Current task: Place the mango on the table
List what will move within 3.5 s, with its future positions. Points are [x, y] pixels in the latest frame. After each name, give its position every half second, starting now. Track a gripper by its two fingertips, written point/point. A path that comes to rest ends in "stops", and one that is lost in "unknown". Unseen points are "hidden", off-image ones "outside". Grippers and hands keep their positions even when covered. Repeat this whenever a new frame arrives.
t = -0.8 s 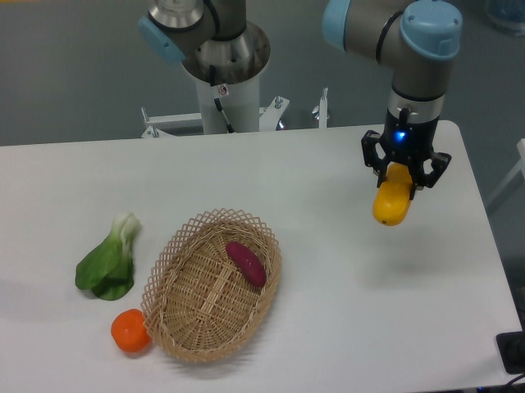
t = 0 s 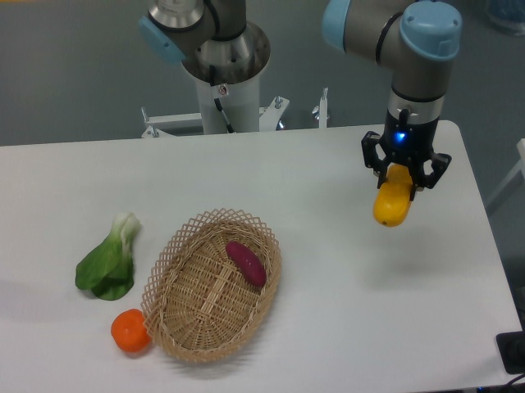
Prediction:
yellow mango: [393, 195] [391, 221] [379, 268] [358, 293] [348, 296] stops
gripper: [410, 196]/[383, 186] [408, 215]/[381, 208] [393, 269]/[366, 263] [372, 292]/[347, 284] [360, 294]/[336, 286] [372, 296]/[329, 281] [393, 291]/[345, 277] [411, 271]/[361, 256]

